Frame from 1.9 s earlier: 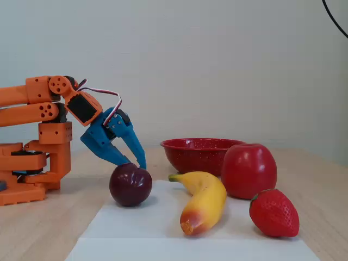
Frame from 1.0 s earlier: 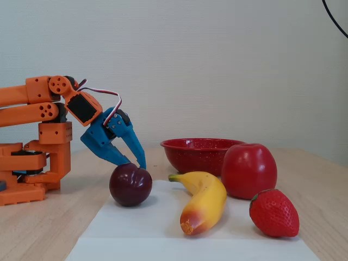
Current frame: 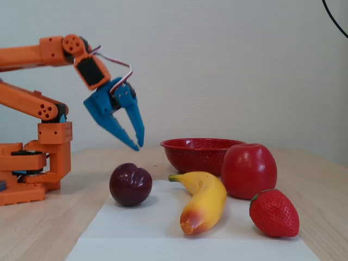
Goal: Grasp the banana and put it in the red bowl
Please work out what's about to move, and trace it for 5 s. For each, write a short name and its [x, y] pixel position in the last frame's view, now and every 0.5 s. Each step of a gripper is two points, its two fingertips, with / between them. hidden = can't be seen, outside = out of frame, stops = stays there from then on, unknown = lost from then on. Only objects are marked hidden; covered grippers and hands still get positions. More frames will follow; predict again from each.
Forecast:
blue robot gripper: [138, 150]/[141, 146] [149, 126]/[154, 122] [161, 117]/[165, 114] [166, 126]/[197, 123] [165, 147]/[224, 139] [162, 169]/[240, 155] [160, 191]/[256, 170] [163, 199]/[256, 184] [167, 204]/[254, 198] [172, 206]/[246, 205] [179, 203]/[231, 204]

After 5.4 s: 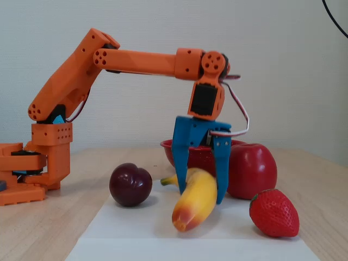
yellow banana: [194, 197] [196, 146] [188, 100] [185, 90] [184, 89] [198, 131] [215, 139] [221, 139] stops
blue robot gripper: [184, 201]/[219, 204] [186, 153]/[223, 154] [182, 110]/[214, 105] [181, 100]/[207, 91] [181, 98]/[201, 85] [192, 135]/[214, 123] [191, 128]/[205, 122] [189, 105]/[195, 102] [175, 85]/[178, 81] [165, 102]/[167, 98] [166, 133]/[166, 128]

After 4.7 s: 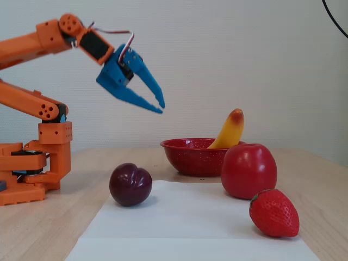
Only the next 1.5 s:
blue robot gripper: [162, 113]/[164, 108] [168, 147]/[168, 142] [166, 148]/[166, 144] [148, 166]/[150, 162]

